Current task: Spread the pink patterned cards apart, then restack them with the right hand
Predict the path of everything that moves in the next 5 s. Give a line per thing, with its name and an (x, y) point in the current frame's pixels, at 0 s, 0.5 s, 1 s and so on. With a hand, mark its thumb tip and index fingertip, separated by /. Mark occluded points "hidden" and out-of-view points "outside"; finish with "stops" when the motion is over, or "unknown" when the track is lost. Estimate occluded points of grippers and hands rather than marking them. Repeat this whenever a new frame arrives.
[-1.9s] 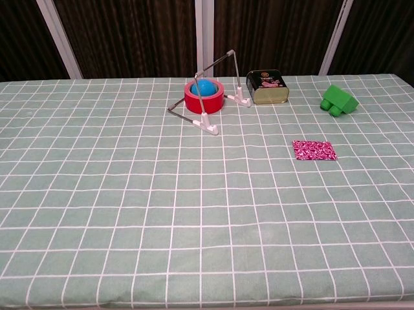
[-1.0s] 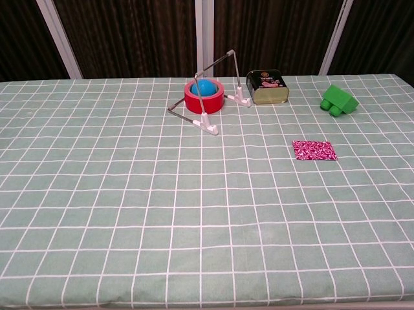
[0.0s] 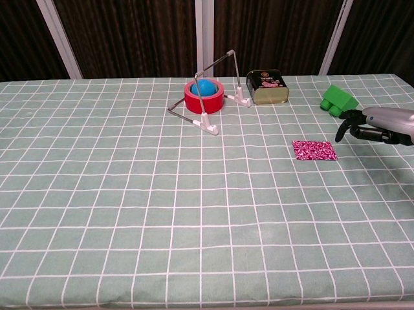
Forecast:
pink patterned card: (314, 150) (314, 150) (291, 151) (291, 151) (287, 151) (264, 152) (245, 151) stops
pink patterned card: hidden hidden (312, 150) (312, 150) (309, 151) (291, 151) (276, 151) stops
right robot hand: (352, 131)/(337, 141) (334, 139)/(323, 149) (301, 143)/(290, 150) (290, 134)/(281, 141) (318, 140)/(308, 148) (293, 144)/(284, 152) (277, 143)/(269, 150) (293, 138)/(284, 145) (298, 145)/(287, 152) (296, 133)/(287, 141) (280, 134)/(274, 142)

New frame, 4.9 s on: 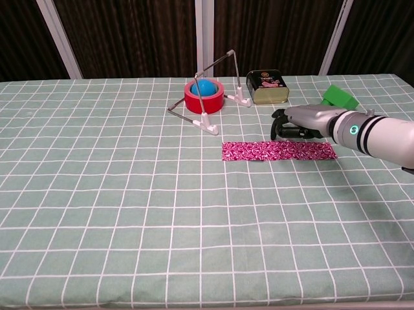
pink patterned card: (276, 150) (281, 162) (283, 167) stops
pink patterned card: (314, 150) (314, 150) (314, 150) (314, 150) (314, 150) (314, 150) (315, 151) (317, 148) (301, 137) (257, 139) (239, 148)
right robot hand: (279, 132)/(273, 139) (284, 144)/(276, 151) (293, 148)/(284, 155) (301, 151)/(300, 144) (313, 156)/(310, 135) (317, 162)/(308, 139) (316, 162)/(310, 141) (317, 157)/(312, 137) (304, 146)/(298, 127) (260, 147)/(254, 128) (241, 156)/(235, 137)

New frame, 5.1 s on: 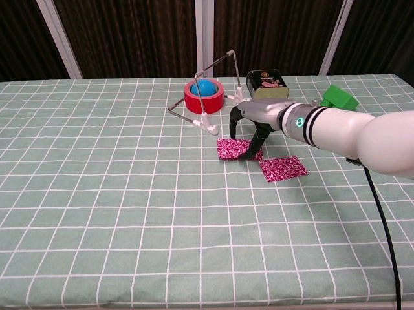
pink patterned card: (283, 169) (283, 169) (283, 169) (283, 169) (283, 169) (283, 169) (284, 167) (267, 148) (241, 147) (242, 150) (242, 152)
right robot hand: (239, 157)/(233, 138) (243, 160)/(236, 140) (269, 167)/(257, 145) (285, 174)/(270, 150) (288, 180)/(273, 155) (289, 181)/(274, 157) (289, 177)/(280, 156) (271, 157)/(264, 138) (245, 155)/(240, 136) (244, 157)/(237, 136) (243, 158)/(236, 136)

